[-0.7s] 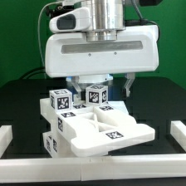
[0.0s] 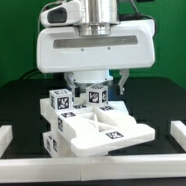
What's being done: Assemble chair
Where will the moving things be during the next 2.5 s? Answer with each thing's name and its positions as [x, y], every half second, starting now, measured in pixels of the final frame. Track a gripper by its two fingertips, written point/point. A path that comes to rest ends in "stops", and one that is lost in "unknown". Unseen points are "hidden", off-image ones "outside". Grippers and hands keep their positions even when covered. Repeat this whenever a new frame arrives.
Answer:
white chair assembly: [91, 128] [90, 128] [88, 128] [83, 127] [76, 127] [71, 126]
gripper: [80, 97]/[115, 95] [90, 96]/[105, 95] [90, 95]/[101, 96] [94, 94]/[100, 96] [93, 95]/[92, 97] [94, 94]/[92, 98]

